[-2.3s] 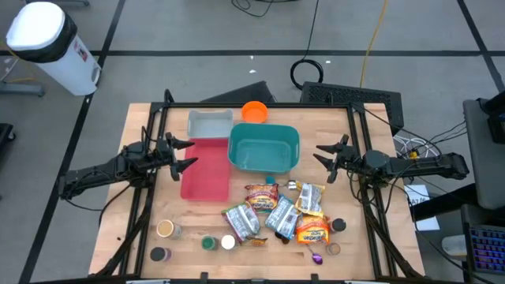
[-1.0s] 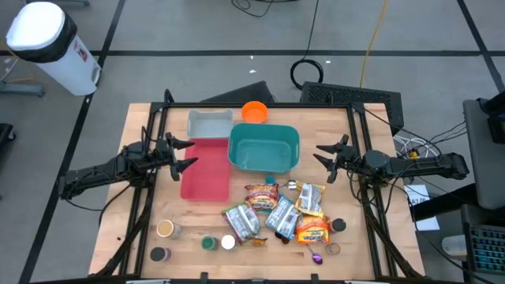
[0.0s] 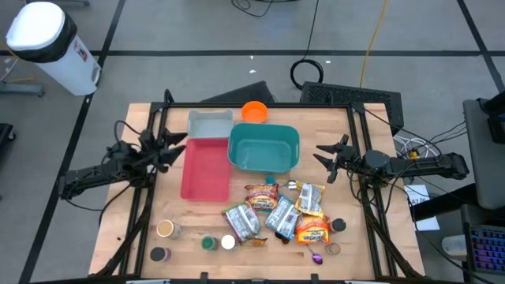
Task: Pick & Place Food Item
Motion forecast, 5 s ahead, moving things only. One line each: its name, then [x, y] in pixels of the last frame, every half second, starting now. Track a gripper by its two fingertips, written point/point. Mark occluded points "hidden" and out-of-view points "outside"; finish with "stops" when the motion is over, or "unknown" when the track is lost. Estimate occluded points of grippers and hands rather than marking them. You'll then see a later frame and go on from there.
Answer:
jar with tan lid: [168, 230] [168, 230] [168, 230] [168, 230] [168, 230] [168, 230] hidden hidden [198, 196] [200, 165] hidden
robot's left gripper: [188, 135]/[186, 147] [194, 139]/[194, 149] [193, 163]/[193, 163] [172, 202]/[175, 203] [155, 213]/[170, 217] [157, 220]/[175, 228] [160, 223]/[177, 231] [163, 226]/[175, 234] [182, 202]/[193, 208] [186, 161]/[198, 167] [188, 147]/[200, 153]

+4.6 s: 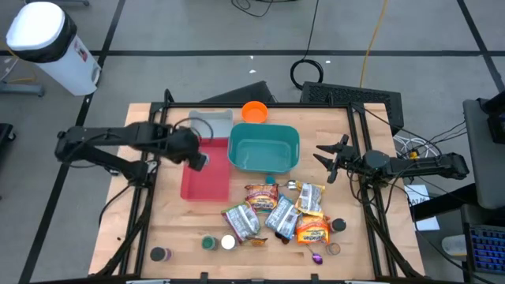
jar with tan lid: [200, 158] hidden hidden hidden hidden hidden [221, 151] stops
robot's left gripper: [186, 155]/[198, 161] [188, 146]/[200, 153] [193, 142]/[204, 150] [205, 145]/[215, 153] [211, 145]/[222, 153] [217, 142]/[228, 152] [200, 138]/[212, 147] [210, 161]/[217, 177] [220, 224]/[224, 239] [168, 259]/[186, 263] [153, 255]/[173, 257]

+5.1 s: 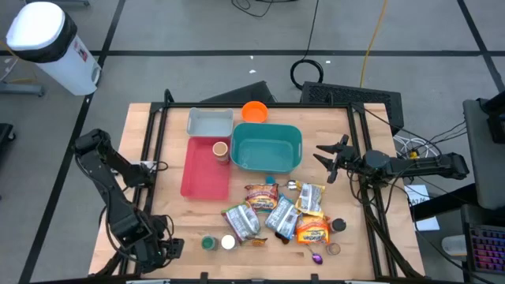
purple bottle with black cap: [161, 254] hidden hidden hidden hidden [178, 235] [197, 204] [221, 166] [201, 119] [191, 118] hidden
robot's left gripper: [151, 253]/[171, 255] [148, 253]/[168, 255] [148, 252]/[167, 256] [151, 255]/[169, 258] [162, 250]/[173, 253] [166, 234]/[177, 237] [201, 200]/[208, 203] [213, 160]/[220, 165] [189, 113]/[194, 119] [177, 108]/[185, 115] [184, 130]/[191, 137]

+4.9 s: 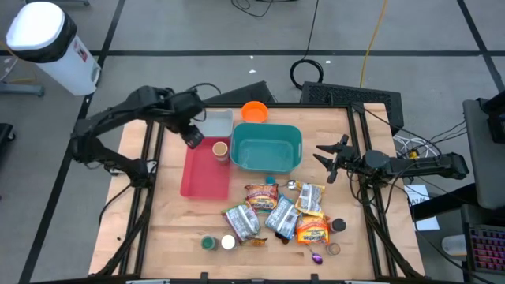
robot's left gripper: [184, 127]/[191, 134] [192, 140]/[198, 146] [198, 152]/[205, 159] [214, 160]/[219, 168] [220, 159]/[227, 169] [219, 153]/[229, 167] [224, 138]/[231, 157] [204, 129]/[211, 148] [199, 119]/[208, 136] [196, 112]/[206, 128] [200, 117]/[208, 135]
robot's right gripper: [314, 155]/[316, 148] [314, 155]/[316, 148] [314, 155]/[316, 148] [314, 155]/[316, 148] [314, 155]/[316, 148] [314, 155]/[316, 148] [314, 155]/[316, 148] [314, 155]/[316, 148] [314, 155]/[316, 148] [317, 149]/[320, 143] [321, 145]/[323, 139]

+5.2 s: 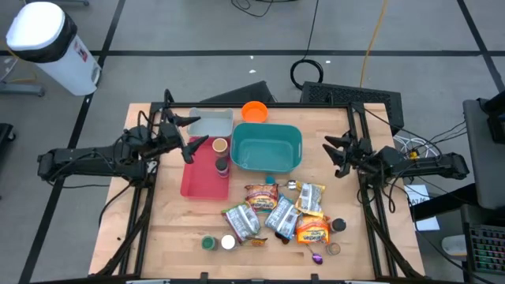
brown spice bottle with black cap: [337, 226] [337, 226] [337, 226] [337, 226] hidden hidden hidden hidden hidden hidden [288, 186]
robot's left gripper: [201, 117]/[209, 135] [210, 120]/[218, 137] [216, 123]/[223, 140] [216, 124]/[223, 140] [216, 124]/[224, 141] [216, 126]/[224, 143] [216, 126]/[224, 143] [216, 126]/[224, 142] [216, 126]/[224, 142] [216, 126]/[224, 142] [221, 133]/[225, 150]
robot's right gripper: [322, 147]/[323, 140] [323, 182]/[319, 173] [323, 169]/[320, 157] [307, 214]/[301, 196] [331, 223]/[337, 208] [337, 223]/[345, 209] [337, 224]/[345, 211] [335, 225]/[343, 212] [341, 225]/[346, 216] [336, 207]/[340, 197] [296, 191]/[297, 178]

